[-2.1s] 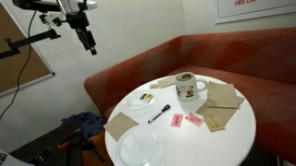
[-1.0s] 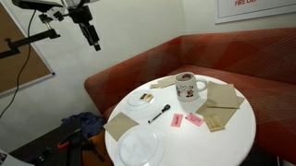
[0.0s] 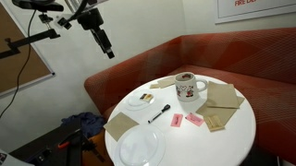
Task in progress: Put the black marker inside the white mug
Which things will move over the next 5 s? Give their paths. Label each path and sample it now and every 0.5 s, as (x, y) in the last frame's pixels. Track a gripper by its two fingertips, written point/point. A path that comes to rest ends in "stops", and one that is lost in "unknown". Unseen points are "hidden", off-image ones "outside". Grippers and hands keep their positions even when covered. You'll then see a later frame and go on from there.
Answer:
black marker: (160, 114) (160, 114) (160, 114) (160, 114) (160, 114) (160, 114) (160, 114) (159, 113) (160, 105) (162, 88) (164, 68)
gripper: (113, 57)/(107, 53) (121, 67)/(114, 62) (133, 82)/(124, 77) (154, 92)/(142, 86) (166, 99)/(154, 93) (169, 107)/(156, 100) (168, 112)/(155, 105) (164, 113)/(158, 110) (163, 109)/(161, 108) (166, 86)/(165, 85) (168, 67)/(166, 67)

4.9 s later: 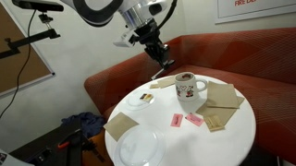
black marker: (163, 70) (166, 57) (169, 54) (170, 51) (174, 45) (173, 45) hidden hidden hidden hidden hidden
gripper: (167, 69)/(166, 69) (169, 54)/(167, 54) (174, 52)/(171, 51) (174, 49)/(171, 49) (177, 39)/(174, 39) (173, 42)/(171, 42) (181, 44)/(178, 45) (180, 47)/(178, 47) (179, 49)/(177, 50) (181, 55)/(178, 56) (183, 60)/(180, 61)

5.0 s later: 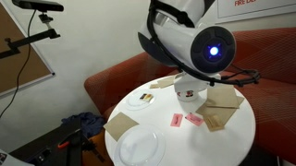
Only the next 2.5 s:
gripper: (183, 60)/(180, 61) (183, 68)/(181, 68) (189, 70)/(177, 72) (193, 69)/(173, 72) (196, 60)/(175, 64) (195, 33)/(173, 41)

